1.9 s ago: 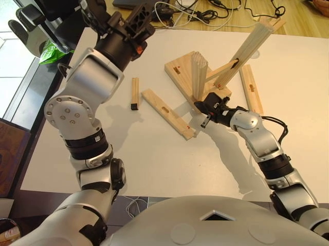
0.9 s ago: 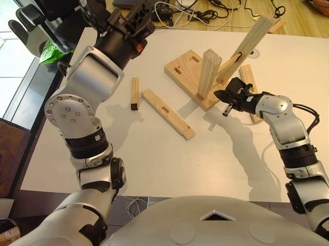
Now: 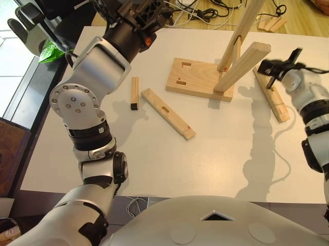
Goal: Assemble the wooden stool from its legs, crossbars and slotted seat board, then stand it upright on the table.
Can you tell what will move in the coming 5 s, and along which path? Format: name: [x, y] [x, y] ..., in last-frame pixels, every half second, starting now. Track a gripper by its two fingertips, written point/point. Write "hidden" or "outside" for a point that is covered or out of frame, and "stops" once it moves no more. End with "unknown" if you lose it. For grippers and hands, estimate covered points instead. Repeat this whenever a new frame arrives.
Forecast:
partly assembled wooden stool: [220, 66] [220, 66] [222, 67] [222, 68] [221, 68] [220, 68] [220, 68] [220, 67] [222, 68] [233, 71] [235, 74]
left gripper: [160, 0]/[166, 0] [169, 45]/[171, 47] [171, 83]/[172, 85] [186, 73]/[187, 76] [180, 76]/[181, 78] [188, 42]/[189, 44] [174, 68]/[176, 70] [185, 59]/[186, 61] [180, 27]/[182, 29] [172, 22]/[176, 26] [171, 27]/[175, 30]
right gripper: [259, 69]/[260, 67] [257, 62]/[259, 59] [286, 24]/[290, 20] [306, 11]/[311, 7] [286, 1]/[292, 0] [266, 5]/[271, 1] [227, 48]/[230, 44] [210, 75]/[212, 73] [220, 88]/[222, 86] [234, 72]/[236, 69] [223, 88]/[225, 85]

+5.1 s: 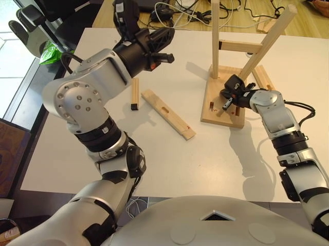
black-tipped wooden crossbar: [135, 94] [135, 94] [135, 94] [135, 94] [135, 94] [134, 94] [120, 80] [132, 29] [174, 3] [197, 9] [203, 16]
left gripper: [171, 28]/[175, 31] [161, 26]/[164, 29] [146, 53]/[154, 56] [131, 80]/[143, 82] [124, 98]/[139, 100] [128, 101]/[138, 102] [115, 91]/[124, 91] [123, 33]/[135, 35] [162, 6]/[177, 12] [182, 14]/[197, 24] [184, 22]/[198, 35]
right gripper: [220, 93]/[222, 91] [242, 77]/[244, 75] [250, 72]/[259, 68] [258, 68]/[273, 62] [263, 63]/[282, 56] [265, 55]/[285, 48] outside [247, 18]/[264, 17] [215, 7]/[230, 7] [203, 0]/[216, 0] [218, 0]/[230, 0]

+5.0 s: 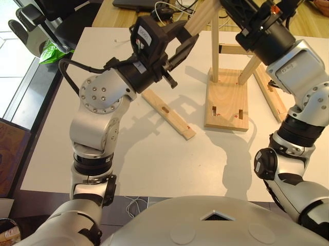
partly assembled wooden stool: [235, 77] [235, 77] [235, 77] [235, 77] [235, 77] [235, 77] [235, 77] [235, 77] [233, 76] [229, 74] [228, 73]
black-tipped wooden crossbar: [203, 16] [203, 15] [203, 15] [282, 37] [302, 53] [292, 65] [286, 71] [287, 85] [283, 86] [275, 71] [256, 50]
slotted wooden leg: [270, 92] [270, 92] [270, 92] [270, 92] [270, 92] [270, 92] [271, 93] [271, 93] [268, 90] [264, 84] [263, 83]
left gripper: [184, 22]/[198, 35] [185, 24]/[197, 37] [180, 28]/[200, 49] [125, 5]/[152, 15] [101, 0]/[131, 4] [95, 0]/[126, 1] [100, 0]/[132, 0] [96, 0]/[127, 0] [92, 0]/[122, 0] [90, 0]/[120, 0] [114, 0]/[143, 0]
right gripper: [218, 0]/[230, 0] [218, 0]/[228, 0] [220, 0]/[230, 0] [289, 23]/[298, 22] [305, 42]/[314, 42] [295, 57]/[303, 57] [288, 62]/[297, 63] [291, 83]/[298, 82] [289, 90]/[295, 87] [284, 80]/[290, 74] [266, 55]/[274, 50]

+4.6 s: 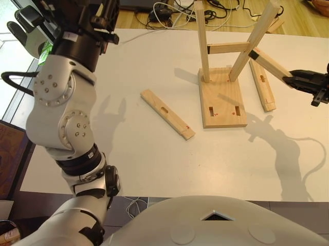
black-tipped wooden crossbar: [273, 68] [252, 46] [230, 24] [212, 19] [199, 40] [197, 41] [201, 57] [200, 59] [196, 50] [194, 53] [177, 46]
left gripper: [90, 0]/[119, 0] [120, 0]/[149, 0] [149, 0]/[178, 0] [168, 0]/[196, 0] [171, 0]/[198, 0] [166, 7]/[193, 18] [170, 14]/[195, 27] [174, 11]/[201, 20] [171, 10]/[196, 20] [172, 9]/[197, 18] [184, 8]/[210, 17]
right gripper: [283, 78]/[289, 72] [261, 49]/[270, 45] [240, 20]/[251, 18] [220, 12]/[232, 10] [202, 35]/[213, 32] [192, 32]/[203, 28] [197, 53]/[206, 46] [198, 55]/[208, 49] [194, 46]/[206, 39] [192, 49]/[203, 44] [185, 47]/[195, 40]

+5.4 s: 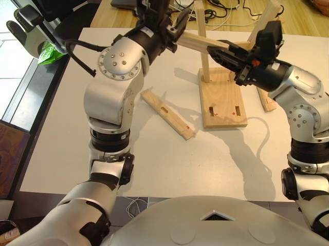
black-tipped wooden crossbar: [199, 44] [212, 29] [213, 33] [208, 30] [203, 28] [198, 25] stops
left gripper: [162, 0]/[189, 8] [169, 12]/[195, 24] [172, 13]/[198, 25] [176, 18]/[202, 31] [180, 24]/[205, 37] [184, 29]/[208, 43] [184, 28]/[208, 43] [192, 32]/[203, 39] stops
right gripper: [208, 48]/[216, 40] [215, 24]/[229, 19] [214, 27]/[226, 23] [208, 25]/[221, 21] [203, 23]/[215, 19] [197, 22]/[210, 16] [198, 22]/[211, 17] [197, 23]/[211, 17] [197, 23]/[211, 16] [196, 22]/[211, 12] [194, 20]/[210, 12]

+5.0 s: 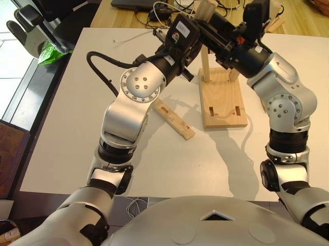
black-tipped wooden crossbar: [198, 25] [200, 22] [203, 22] [208, 27] [242, 44] [266, 56] [275, 60] [280, 67] [271, 81] [276, 63] [296, 61]
slotted wooden leg: [263, 83] hidden hidden [263, 83] [263, 83] [263, 83] [264, 83] [265, 84] [266, 89] [268, 88] [279, 88]
left gripper: [193, 32]/[203, 40] [193, 31]/[204, 39] [194, 32]/[205, 40] [181, 27]/[209, 47] [168, 25]/[203, 46] [158, 20]/[196, 39] [153, 13]/[192, 29] [147, 7]/[188, 20] [143, 7]/[183, 19] [141, 8]/[182, 19] [147, 6]/[187, 19]
right gripper: [194, 20]/[210, 12] [191, 15]/[206, 12] [192, 14]/[207, 12] [199, 18]/[213, 16] [235, 36]/[247, 35] [262, 48]/[272, 48] [273, 52]/[282, 53] [279, 60]/[286, 61] [268, 74]/[277, 74] [273, 54]/[283, 54] [295, 53]/[303, 54]

